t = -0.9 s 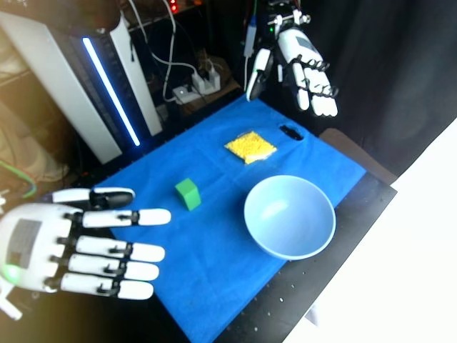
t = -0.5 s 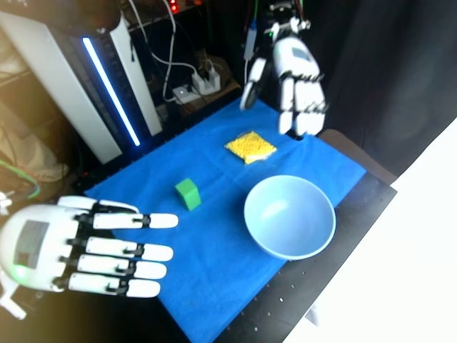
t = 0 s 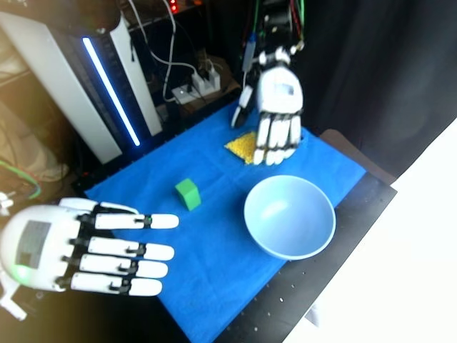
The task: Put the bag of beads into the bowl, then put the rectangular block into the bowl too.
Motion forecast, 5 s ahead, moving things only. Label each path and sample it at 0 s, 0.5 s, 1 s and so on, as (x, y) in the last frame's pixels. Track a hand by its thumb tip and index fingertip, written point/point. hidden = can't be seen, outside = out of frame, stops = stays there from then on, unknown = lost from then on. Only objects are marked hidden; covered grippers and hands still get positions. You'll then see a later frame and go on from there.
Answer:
bag of yellow beads: (251, 147) (252, 148) (266, 127) (278, 128) (288, 201) (283, 221) stops
left robot hand: (137, 214)/(177, 222) (136, 215)/(176, 223) (140, 214)/(180, 223) (143, 217)/(183, 227) (149, 212)/(192, 218) (149, 203)/(191, 213) (149, 175)/(191, 177) (159, 175)/(202, 174) (172, 188)/(215, 185) (176, 192)/(203, 193) (181, 186)/(207, 186)
right robot hand: (235, 126)/(257, 163) (245, 137)/(256, 168) (261, 119)/(274, 136) (278, 113)/(295, 138) (279, 173)/(322, 216) (266, 150)/(323, 186) (255, 109)/(304, 130) (248, 97)/(297, 110) (243, 97)/(295, 107) (244, 99)/(292, 110) (246, 102)/(291, 113)

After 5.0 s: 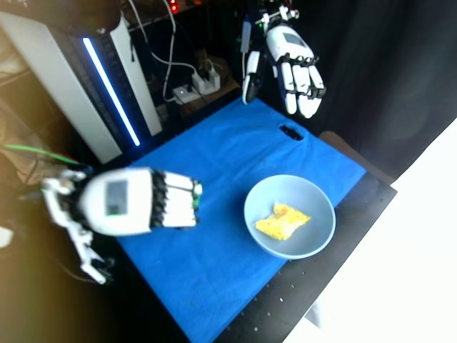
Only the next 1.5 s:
green rectangular block: (188, 194) (256, 177) hidden (304, 214)
left robot hand: (175, 188)/(200, 189) (237, 173)/(270, 164) (301, 194)/(350, 190) (226, 163)/(297, 139)
right robot hand: (246, 101)/(291, 112) (246, 105)/(292, 116) (241, 108)/(286, 119) (238, 98)/(290, 101)

